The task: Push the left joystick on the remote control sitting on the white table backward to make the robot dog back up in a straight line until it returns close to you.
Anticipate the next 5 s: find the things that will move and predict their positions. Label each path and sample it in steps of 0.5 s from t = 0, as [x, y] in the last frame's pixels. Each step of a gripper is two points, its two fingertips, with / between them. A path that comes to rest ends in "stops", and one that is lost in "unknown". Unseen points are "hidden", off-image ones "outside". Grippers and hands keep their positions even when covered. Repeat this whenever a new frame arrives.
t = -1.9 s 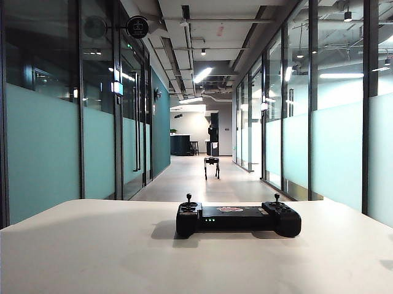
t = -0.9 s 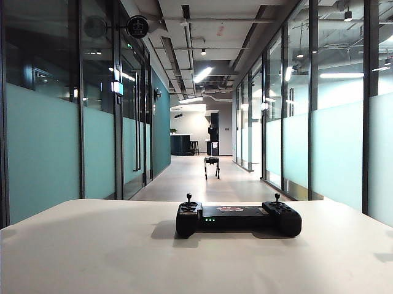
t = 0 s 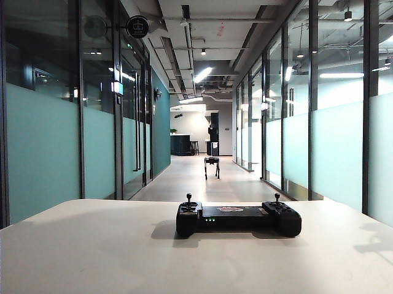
robot's left gripper: outside [2, 88]/[2, 88] [81, 104]/[81, 104] [97, 107]/[97, 107] [97, 109]/[97, 109] [107, 134]/[107, 134] [120, 130]/[120, 130] [121, 133]/[121, 133] stops
robot's right gripper: outside outside [375, 92]/[376, 92] [359, 107]/[359, 107] [343, 130]/[344, 130] [324, 143]/[324, 143] [309, 167]/[309, 167] [301, 183]/[301, 183] [281, 193]/[300, 194] [277, 200]/[310, 201] [269, 208]/[301, 208]

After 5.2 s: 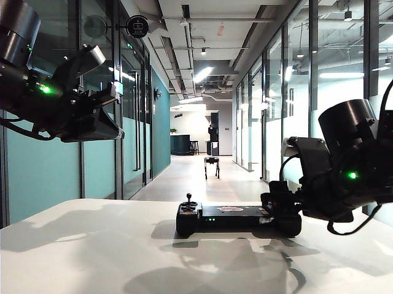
robot's left gripper: [121, 136]/[121, 136] [121, 136]/[121, 136] [121, 136]/[121, 136] [121, 136]/[121, 136] [121, 136]/[121, 136] [121, 136]/[121, 136] [151, 145]/[151, 145] [170, 170]/[170, 170] [181, 182]/[181, 182] [188, 186]/[188, 186] [190, 194]/[190, 194]
robot's right gripper: [270, 213]/[301, 213] [271, 217]/[301, 217] [269, 221]/[300, 221] [269, 225]/[299, 225] [276, 227]/[294, 227] [274, 227]/[291, 227] [275, 227]/[293, 226] [278, 226]/[296, 226] stops

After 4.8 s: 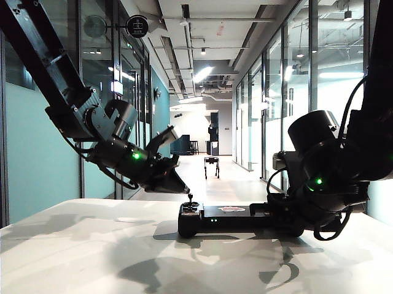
robot's left gripper: [190, 192]/[190, 192] [192, 194]/[192, 194] [195, 197]/[195, 197] [194, 199]/[194, 199] [188, 194]/[188, 194] [194, 188]/[194, 188] [198, 196]/[198, 196] [198, 200]/[198, 200] stops

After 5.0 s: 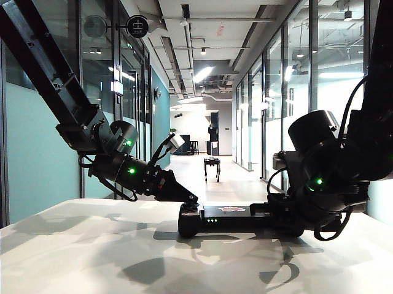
black robot dog: [212, 166] [213, 168] [214, 170] [215, 172] [217, 175] [219, 177] [222, 180] [225, 183] [230, 186] [236, 190] [241, 194]

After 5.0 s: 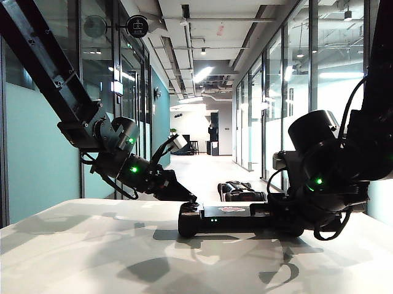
robot's left gripper: [195, 202]/[195, 202] [179, 186]/[179, 186] [169, 151]/[169, 151] [165, 131]/[165, 131] [158, 115]/[158, 115] [152, 98]/[152, 98] [125, 63]/[125, 63] [57, 57]/[57, 57] [6, 87]/[6, 87] outside outside
robot's right gripper: [278, 226]/[297, 226] [279, 226]/[297, 226] [276, 225]/[299, 225] [274, 219]/[302, 219] [276, 209]/[304, 208] [292, 188]/[302, 188] [300, 169]/[300, 169] [303, 147]/[304, 147] [309, 124]/[310, 124] [327, 112]/[327, 112] [352, 91]/[352, 91]

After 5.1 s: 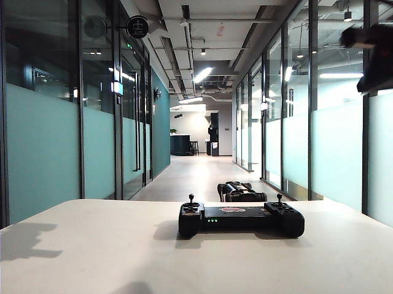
robot's right gripper: [356, 86]/[356, 86] [384, 84]/[385, 84] outside outside outside outside outside outside stops

